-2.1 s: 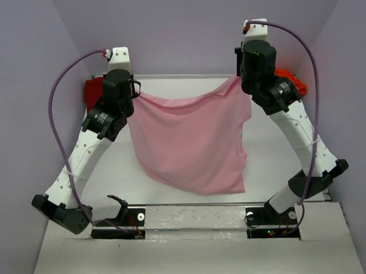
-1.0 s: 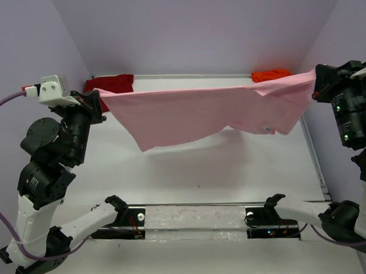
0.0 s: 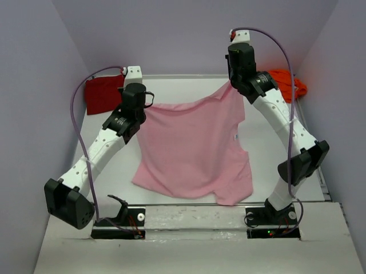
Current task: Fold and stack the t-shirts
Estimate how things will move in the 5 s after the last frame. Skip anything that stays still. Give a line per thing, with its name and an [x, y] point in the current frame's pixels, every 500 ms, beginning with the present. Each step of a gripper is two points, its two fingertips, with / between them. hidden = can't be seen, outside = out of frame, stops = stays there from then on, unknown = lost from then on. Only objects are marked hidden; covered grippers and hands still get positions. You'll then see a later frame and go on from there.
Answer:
pink t-shirt: [196, 148] [194, 137] [192, 132] stops
left gripper: [136, 105]/[139, 105] [130, 105]/[145, 105] [124, 108]/[151, 106] [126, 110]/[152, 109] [128, 111]/[154, 111] [130, 112]/[155, 114] [132, 114]/[156, 117] [134, 115]/[157, 119] [136, 116]/[159, 122] [136, 117]/[158, 123] [133, 117]/[154, 123]
right gripper: [232, 81]/[235, 81] [221, 88]/[239, 85] [216, 95]/[243, 90] [216, 97]/[240, 94] [216, 100]/[236, 97] [216, 103]/[233, 100] [216, 105]/[230, 104] [216, 108]/[227, 107] [217, 111]/[223, 110] stops

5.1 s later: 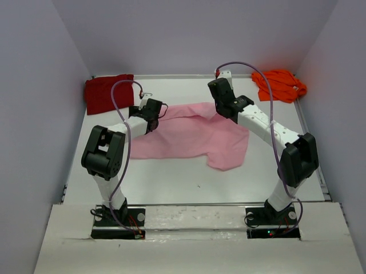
left gripper: [132, 116]/[153, 123] [134, 116]/[153, 124] [136, 116]/[153, 124] [135, 114]/[152, 123] [134, 113]/[151, 121] [136, 112]/[147, 119] [140, 112]/[149, 119] [146, 113]/[157, 123] [137, 113]/[148, 120] [139, 115]/[144, 118] [140, 116]/[143, 117]
right gripper: [219, 112]/[224, 112] [219, 112]/[224, 112] [220, 113]/[224, 113] [222, 116]/[226, 116] [224, 119]/[228, 119] stops

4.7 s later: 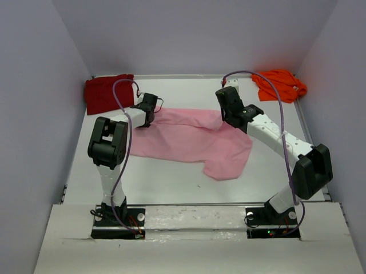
pink t-shirt: [193, 139] [193, 139] [193, 139] [193, 139] [193, 140] [192, 138] [192, 135] [191, 132] stops
left gripper: [140, 116]/[143, 118] [140, 116]/[144, 117] [141, 116]/[144, 117] [141, 117]/[145, 118] [141, 120]/[144, 121] [140, 118]/[143, 118] [138, 109]/[142, 109] [137, 100]/[140, 100] [135, 91]/[139, 91] stops
right gripper: [225, 120]/[229, 120] [225, 120]/[229, 120] [225, 120]/[229, 120] [227, 126]/[232, 126] [232, 138]/[236, 138] [234, 138]/[239, 137] [234, 124]/[239, 123] [234, 110]/[238, 109] [234, 96]/[238, 95] stops

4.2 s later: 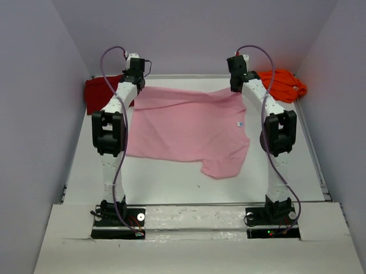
pink t-shirt: [190, 128] [191, 130] [191, 131] [192, 133] [193, 134] [193, 135] [194, 137] [195, 138] [196, 140] [196, 141] [197, 142]
left gripper: [135, 88]/[138, 88] [135, 90]/[140, 90] [135, 92]/[142, 93] [135, 94]/[143, 95] [135, 95]/[145, 97] [135, 97]/[147, 100] [136, 99]/[148, 102] [136, 101]/[150, 104] [136, 103]/[152, 107] [136, 105]/[153, 109] [136, 107]/[155, 111]
right gripper: [234, 91]/[238, 91] [234, 93]/[239, 93] [233, 95]/[240, 95] [232, 97]/[240, 97] [231, 99]/[241, 99] [230, 101]/[242, 101] [229, 103]/[243, 103] [228, 105]/[244, 105] [227, 107]/[245, 108] [226, 109]/[246, 110] [225, 111]/[246, 112]

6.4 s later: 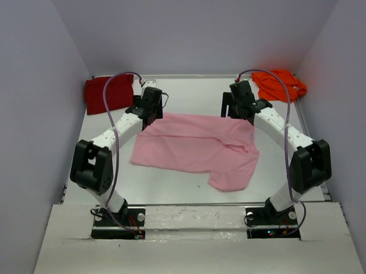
pink t-shirt: [199, 146] [198, 146] [198, 145] [197, 145] [196, 144] [195, 143] [195, 143] [194, 142] stops
left gripper: [136, 112]/[160, 118] [136, 112]/[159, 118] [137, 112]/[158, 118] [137, 113]/[157, 118] [137, 113]/[156, 117] [137, 113]/[155, 117] [137, 113]/[155, 117] [138, 114]/[154, 117] stops
right gripper: [223, 116]/[249, 118] [223, 117]/[248, 118] [223, 118]/[248, 119] [223, 119]/[248, 120] [222, 120]/[247, 121] [222, 120]/[247, 121] [222, 121]/[247, 122] [222, 122]/[246, 123] stops

